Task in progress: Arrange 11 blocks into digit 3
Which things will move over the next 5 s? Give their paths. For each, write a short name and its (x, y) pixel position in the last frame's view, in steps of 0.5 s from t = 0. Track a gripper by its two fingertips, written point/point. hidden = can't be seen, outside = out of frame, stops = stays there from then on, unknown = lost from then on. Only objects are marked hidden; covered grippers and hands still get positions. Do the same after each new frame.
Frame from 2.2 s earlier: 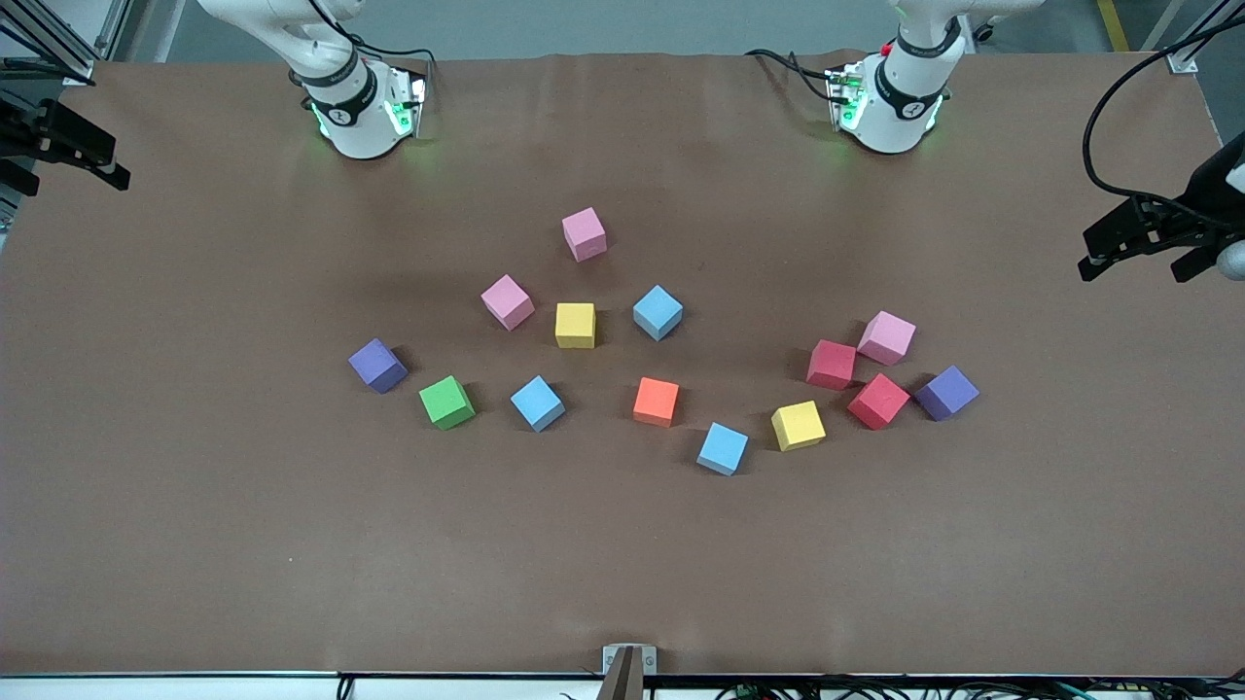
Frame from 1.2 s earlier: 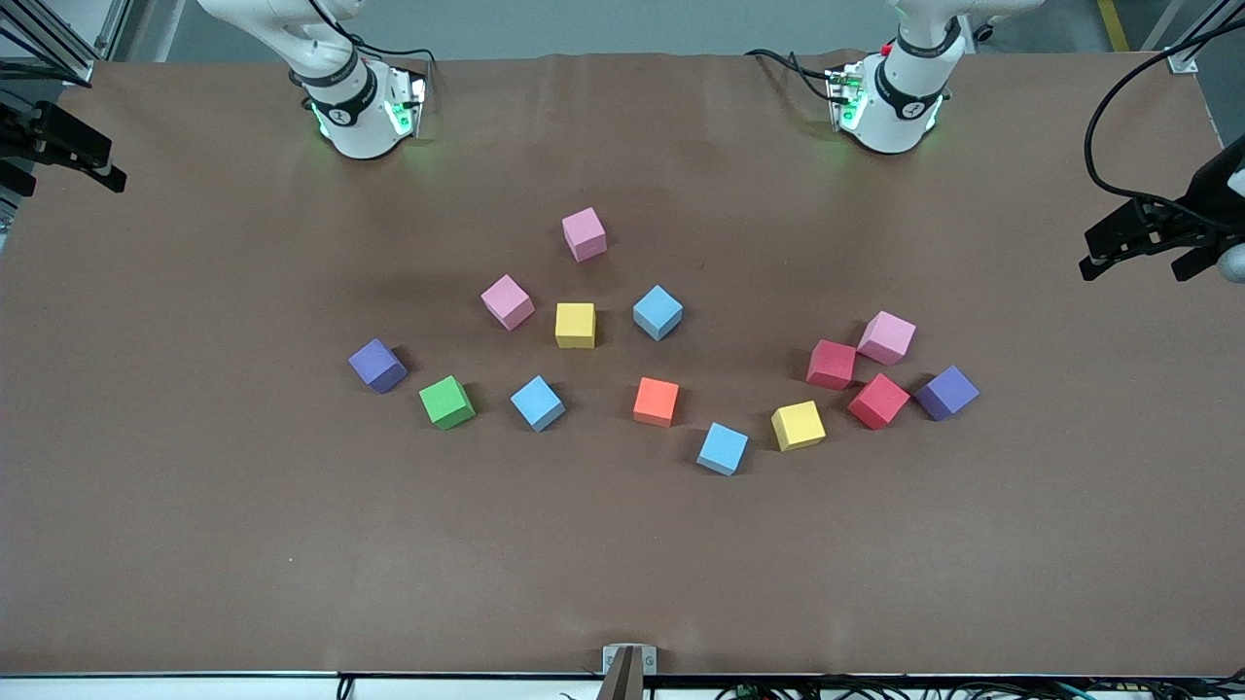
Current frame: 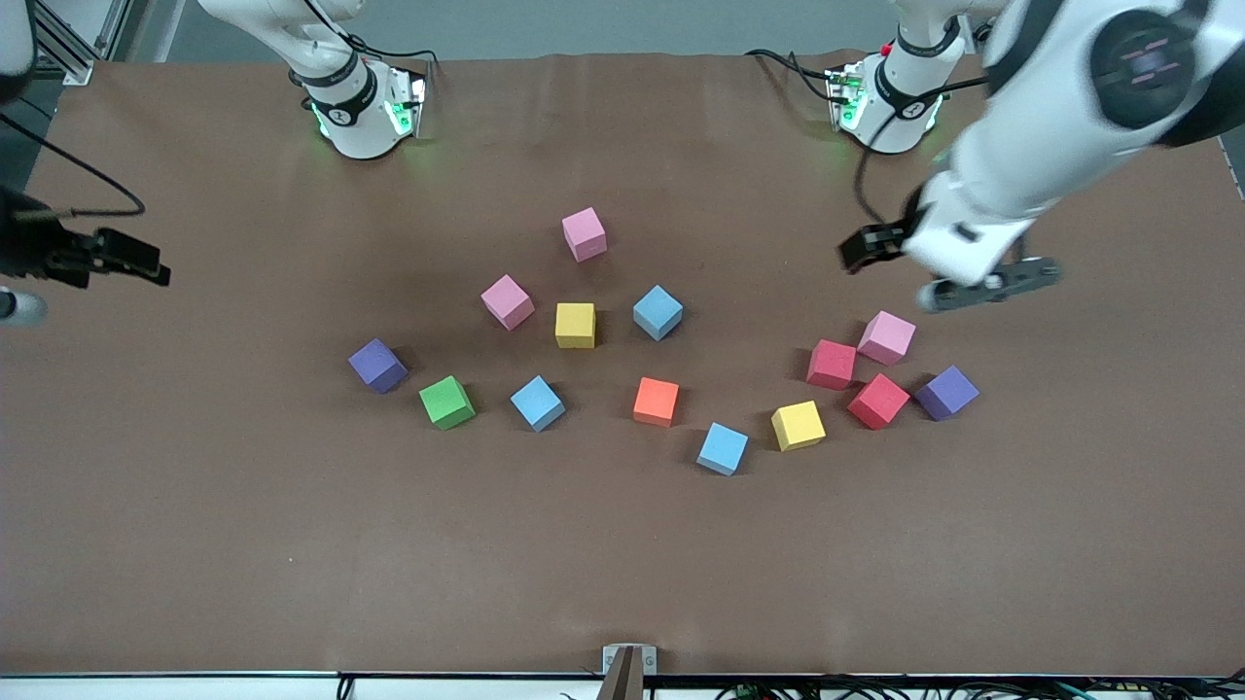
light blue block: (657, 313) (657, 313) (657, 313) (657, 313) (657, 313) (657, 313) (657, 313) (647, 279) (638, 250) stops
robot's left gripper: (849, 269)/(918, 253) (713, 295)/(765, 263) (650, 325)/(690, 291) (639, 319)/(678, 288) (638, 312)/(676, 283) (640, 321)/(678, 293) (648, 321)/(672, 304) (639, 288)/(665, 280) (623, 245)/(650, 243) stops
robot's right gripper: (90, 280)/(164, 278) (101, 300)/(175, 297) (180, 255)/(243, 271) (283, 181)/(334, 216) (412, 153)/(446, 197) (496, 170)/(522, 212) (535, 197)/(560, 237) (552, 212)/(574, 250) (561, 212)/(583, 250) (560, 214)/(582, 252) (535, 241)/(553, 282)

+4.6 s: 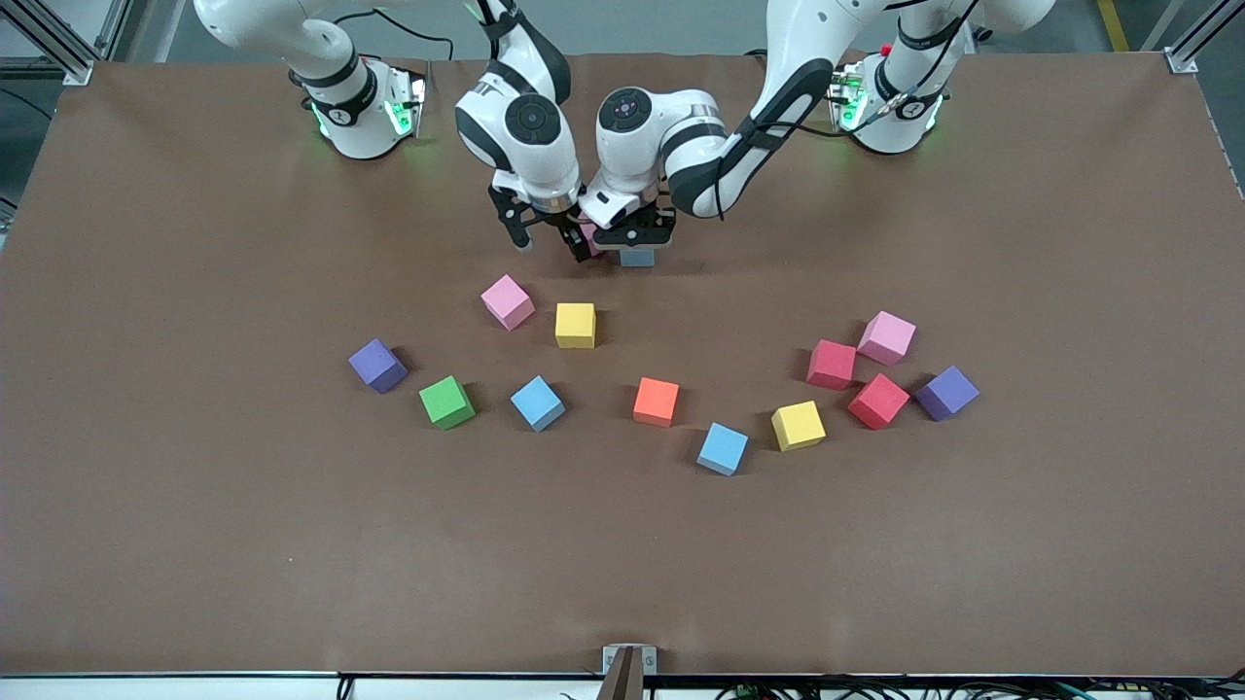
orange block: (656, 402) (656, 402) (656, 402) (656, 402) (656, 402) (656, 402) (656, 402) (656, 402) (655, 401) (658, 373) (673, 330)
robot's left gripper: (623, 244)/(651, 243) (617, 243)/(658, 242) (625, 267)/(673, 264) (632, 332)/(681, 315) (649, 410)/(675, 367) (656, 434)/(667, 385) (650, 419)/(662, 371) (658, 424)/(668, 377) (660, 418)/(664, 388) (662, 391)/(664, 360) (682, 346)/(681, 317)
robot's right gripper: (558, 217)/(579, 256) (528, 247)/(547, 288) (514, 259)/(533, 300) (524, 250)/(545, 290) (552, 221)/(575, 258) (562, 217)/(585, 253) (567, 217)/(587, 249) (571, 226)/(583, 248) (569, 242)/(577, 264) (576, 241)/(583, 264) (583, 238)/(589, 261)

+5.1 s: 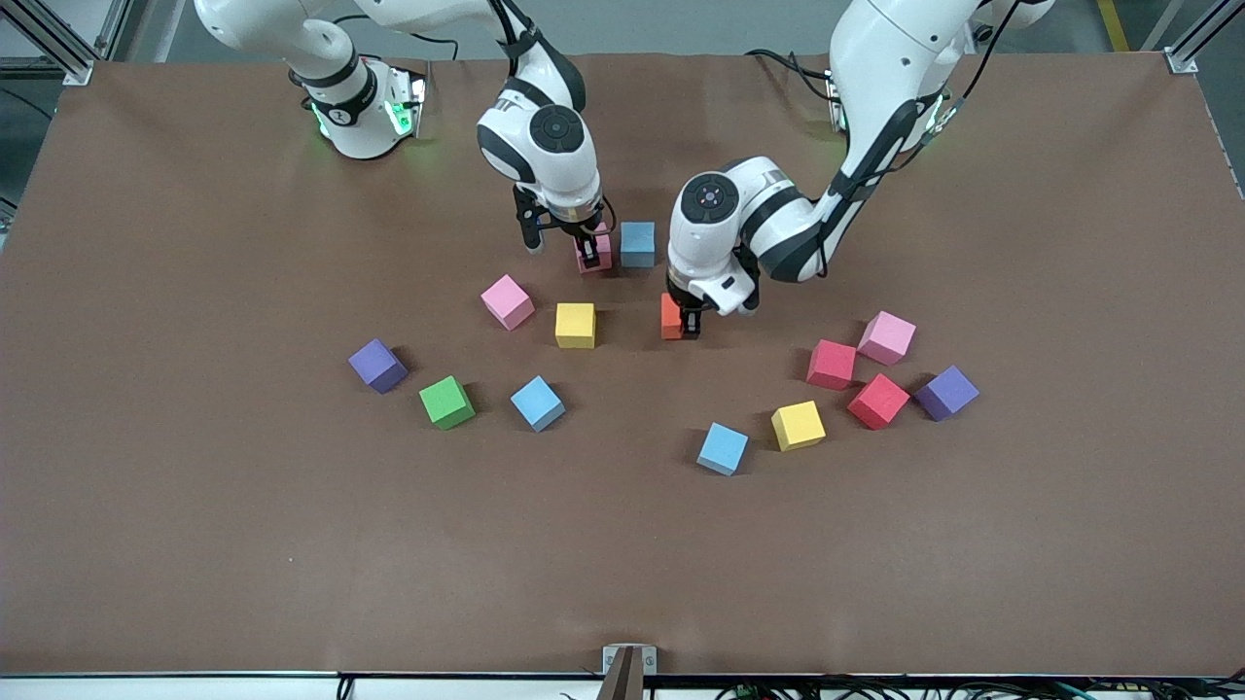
orange block: (679, 317) (677, 280) (674, 261) (672, 251) stops
robot's left gripper: (686, 331)/(686, 303) (683, 291)/(684, 264) (681, 277)/(681, 250) (677, 269)/(678, 243) (676, 263)/(677, 236) (679, 268)/(681, 226) (688, 280)/(694, 237) (687, 338)/(701, 292) (698, 409)/(716, 362) (711, 442)/(733, 396) (724, 473)/(743, 425)
robot's right gripper: (584, 239)/(591, 262) (586, 239)/(592, 262) (590, 240)/(596, 263) (592, 239)/(598, 262) (593, 238)/(599, 261) (593, 238)/(599, 262) (591, 229)/(601, 270) (589, 227)/(600, 268) (581, 221)/(592, 264) (555, 230)/(573, 273) (537, 247)/(563, 287)

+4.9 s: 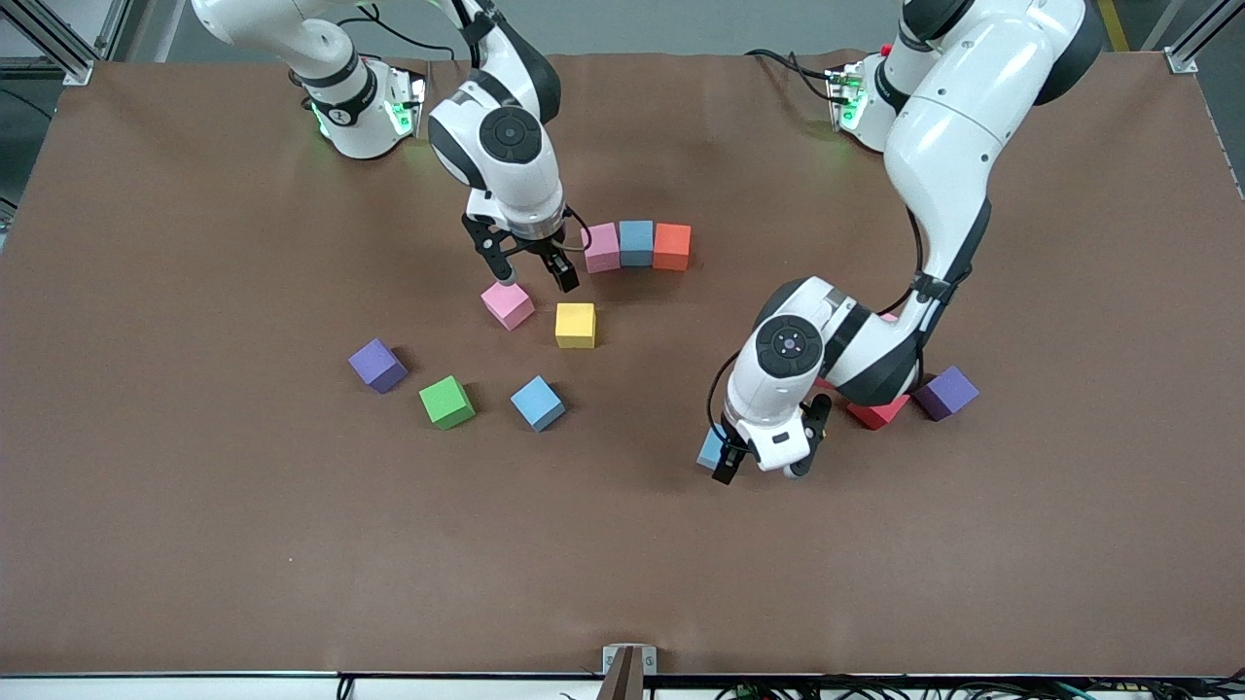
robot's right gripper: (538, 246)/(564, 286) (538, 274)/(563, 315) (543, 303)/(559, 348) (551, 310)/(560, 357) (557, 312)/(562, 359) (555, 308)/(560, 356) (567, 297)/(573, 346) (574, 294)/(578, 342) (573, 303)/(577, 350) (571, 310)/(574, 343) (574, 311)/(591, 334)

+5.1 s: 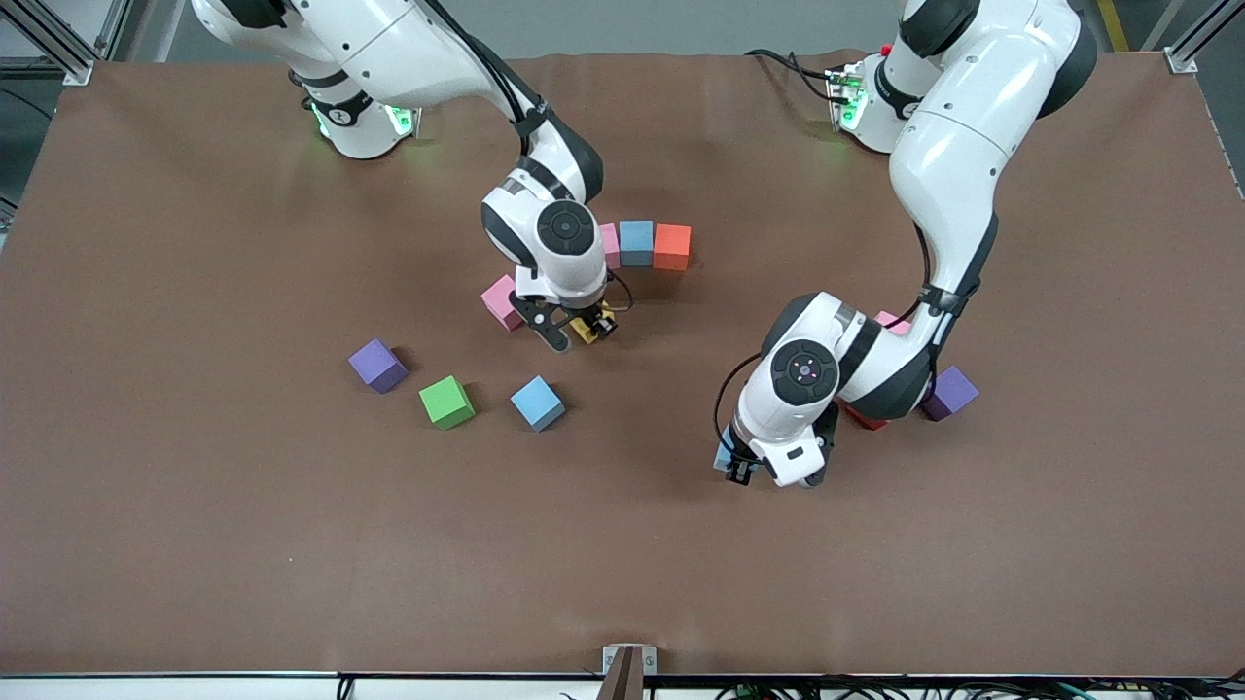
yellow block: (589, 319) (594, 307) (598, 304) (601, 300) (601, 293) (601, 292) (602, 289) stops
robot's right gripper: (575, 310)/(595, 331) (577, 315)/(607, 321) (581, 317)/(612, 319) (586, 308)/(615, 307) (585, 300)/(614, 298) (585, 299)/(614, 298) (586, 297)/(615, 295) stops

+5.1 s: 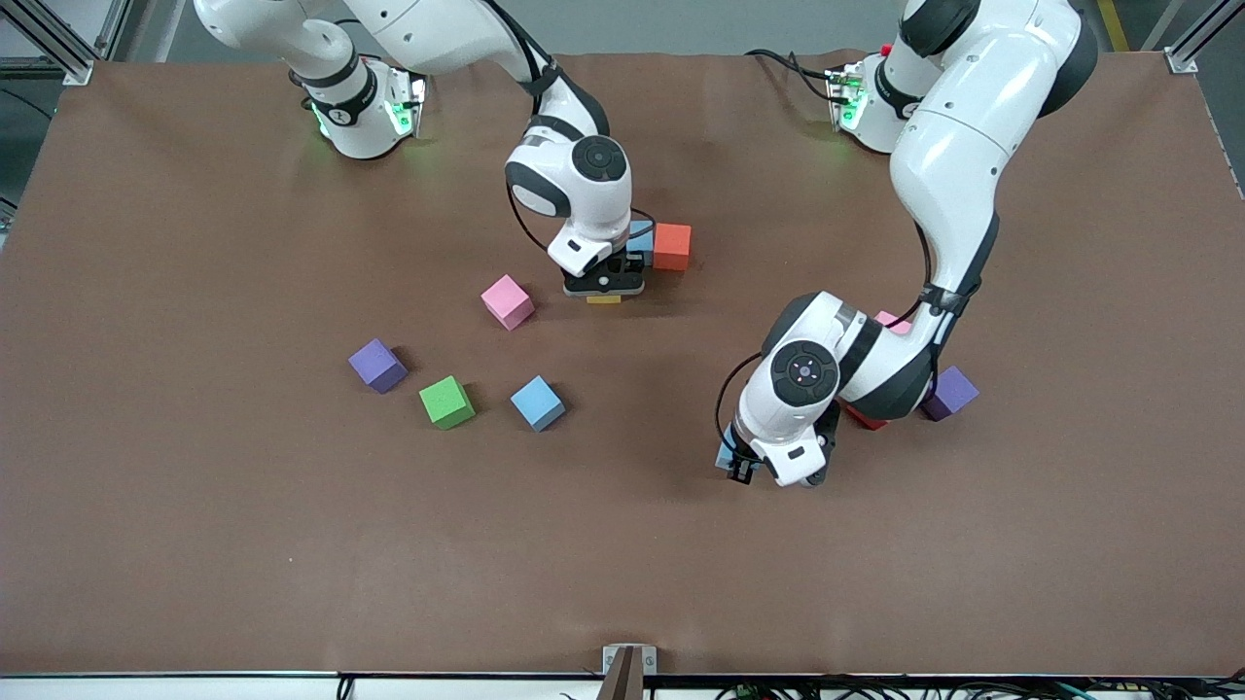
robot's right gripper: (588, 289)/(617, 287) (589, 286)/(618, 284) (589, 285)/(618, 284) (580, 284)/(623, 282) (576, 287)/(624, 286) (547, 290)/(599, 294) (470, 283)/(524, 299) (458, 298)/(502, 326) (469, 298)/(501, 332) (482, 290)/(513, 321) (499, 291)/(520, 310)

